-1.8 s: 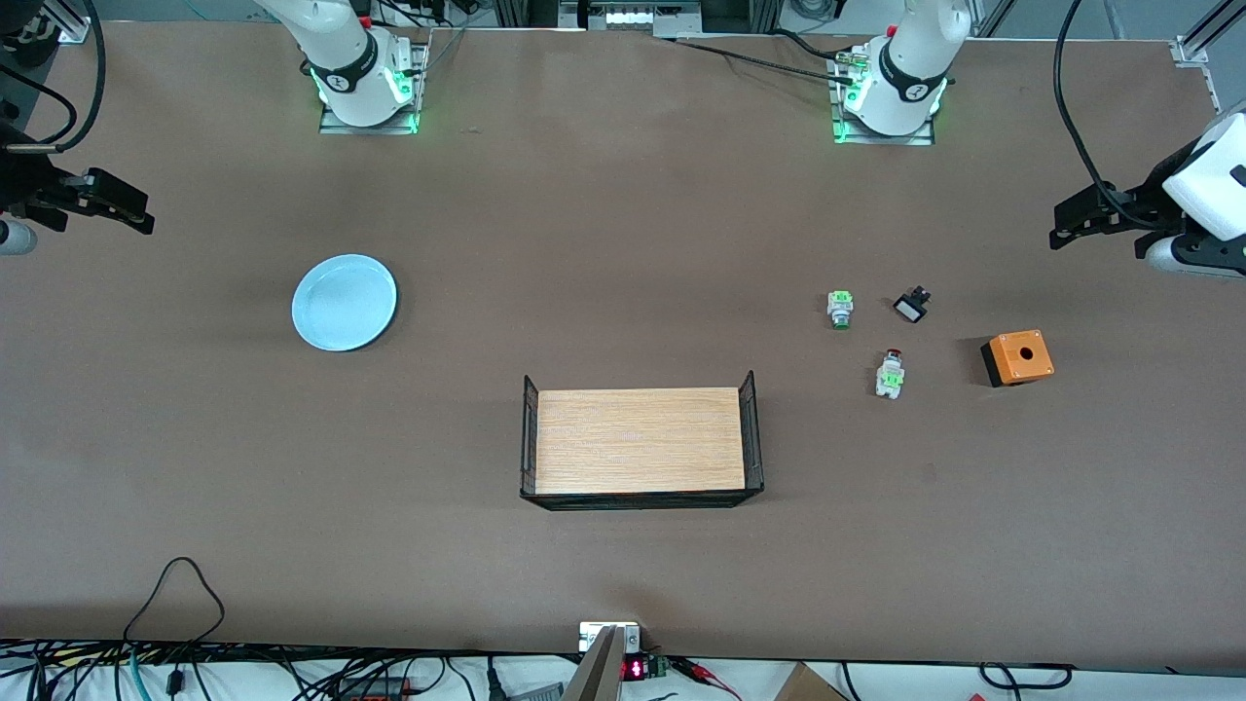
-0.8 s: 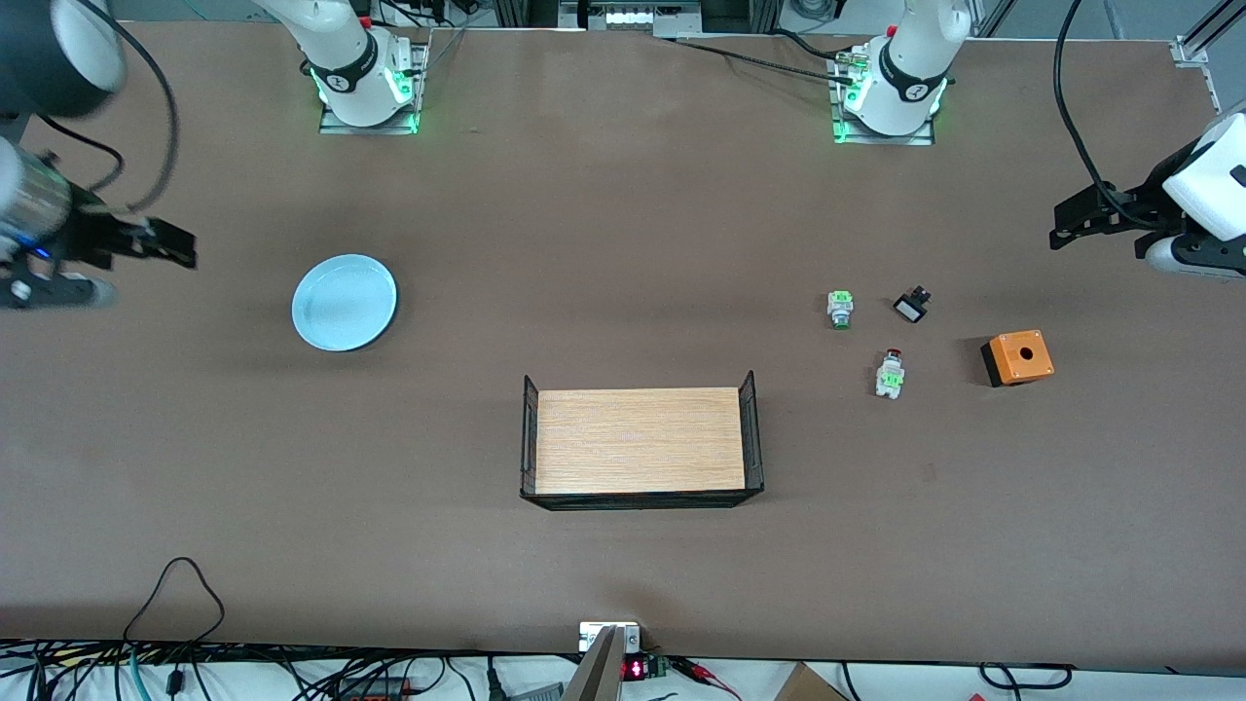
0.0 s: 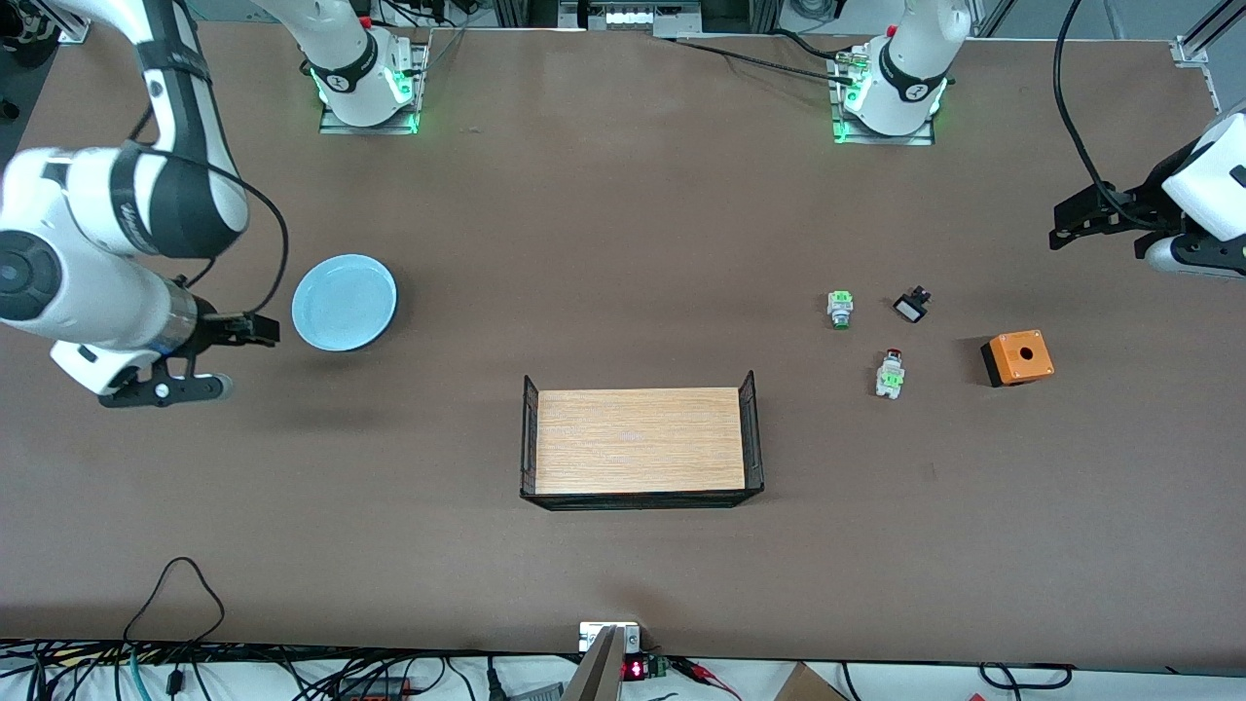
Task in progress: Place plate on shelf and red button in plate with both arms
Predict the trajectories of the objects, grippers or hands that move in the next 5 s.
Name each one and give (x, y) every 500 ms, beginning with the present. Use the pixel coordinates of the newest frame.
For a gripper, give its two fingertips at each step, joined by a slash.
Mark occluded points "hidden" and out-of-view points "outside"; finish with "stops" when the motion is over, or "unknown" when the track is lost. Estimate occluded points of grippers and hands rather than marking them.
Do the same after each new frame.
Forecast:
robot's right gripper: (198, 343)/(266, 339) (229, 352)/(287, 351) (249, 321)/(300, 324) (267, 307)/(316, 310) (268, 300)/(316, 304) (277, 296)/(322, 301) (293, 296)/(316, 299) (306, 299)/(307, 299) (316, 302)/(317, 302) (286, 294)/(287, 294) (288, 290)/(289, 290)

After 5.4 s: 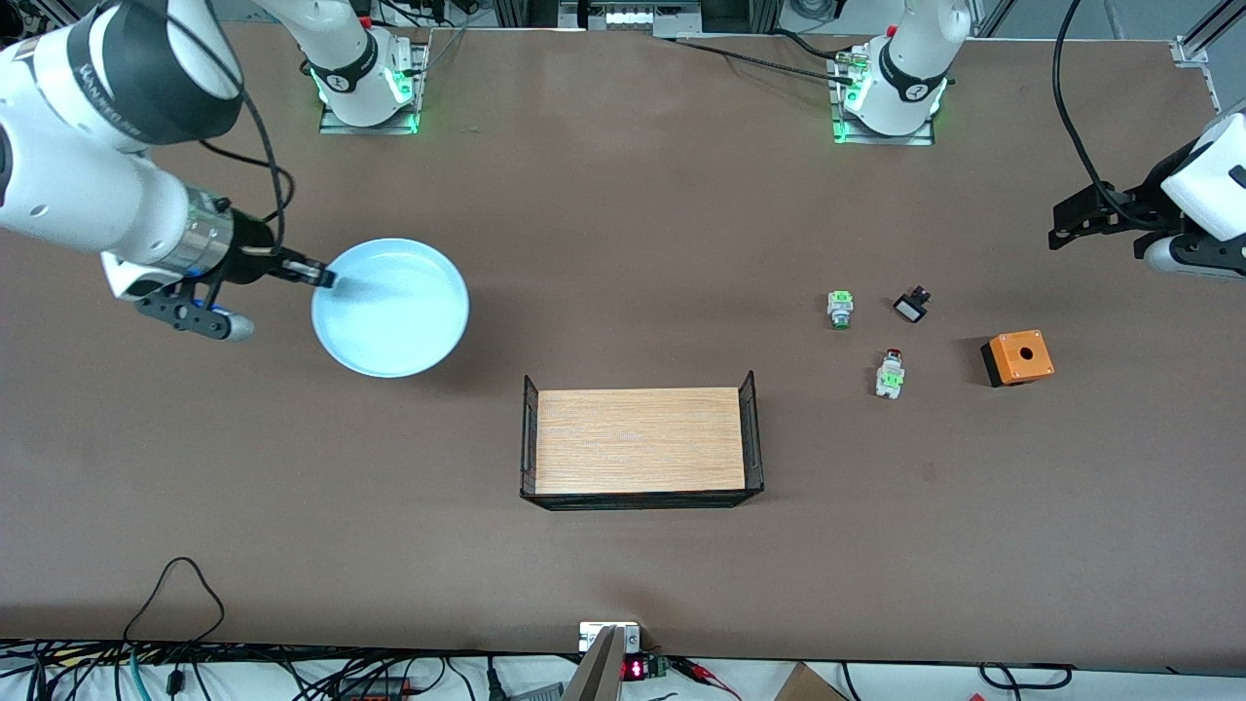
light blue plate: (391, 308) (461, 321) (528, 347) (580, 381) (611, 400) (625, 409) (628, 416) (631, 422) stops
robot's right gripper: (336, 278)/(337, 278) (404, 276)/(406, 277) (482, 302)/(483, 303) (548, 323)/(549, 324) (573, 345)/(574, 346) (590, 351)/(591, 353) (598, 360)/(598, 361) (596, 366)/(597, 367) (603, 373)/(604, 374) (590, 360)/(608, 391) (537, 322)/(569, 371)

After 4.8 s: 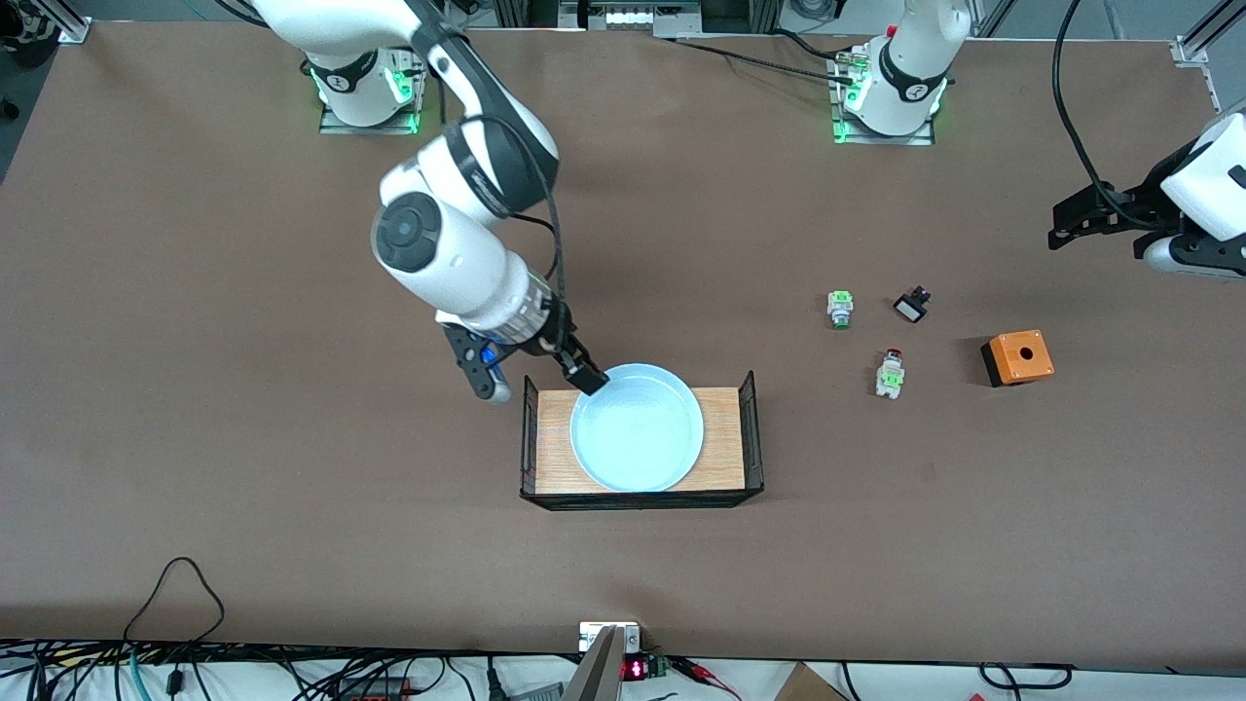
robot's left gripper: (1053, 242)/(1133, 251) (1047, 233)/(1125, 242) (1009, 262)/(1080, 272) (945, 346)/(1005, 355) (873, 361)/(926, 371) (863, 373)/(914, 381) (859, 371)/(908, 379) (869, 377)/(894, 381) (876, 379)/(898, 383) (848, 353)/(872, 360) (734, 309)/(761, 319)
robot's right gripper: (572, 336)/(601, 382) (464, 307)/(506, 350) (274, 305)/(327, 340) (139, 296)/(210, 315) (96, 279)/(172, 287) (108, 251)/(182, 258) (111, 244)/(185, 249) (87, 236)/(165, 241) (85, 221)/(163, 225) stops

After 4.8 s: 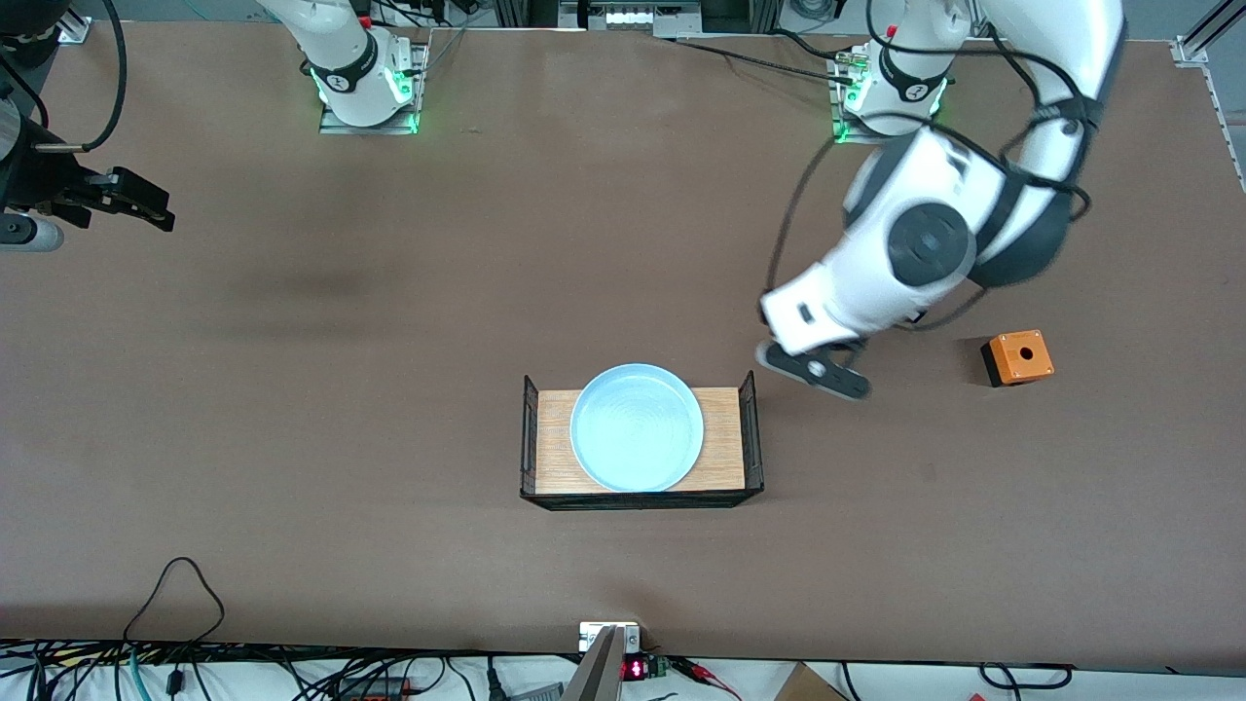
robot's left gripper: (775, 329)/(801, 339) (677, 302)/(705, 311) (655, 404)/(681, 413) (647, 424)/(673, 433) (641, 443)/(666, 452) (633, 440)/(673, 454) (641, 407)/(701, 426) (700, 314)/(768, 333) (825, 266)/(901, 275) (936, 250)/(1016, 264) (1034, 243)/(1114, 247)

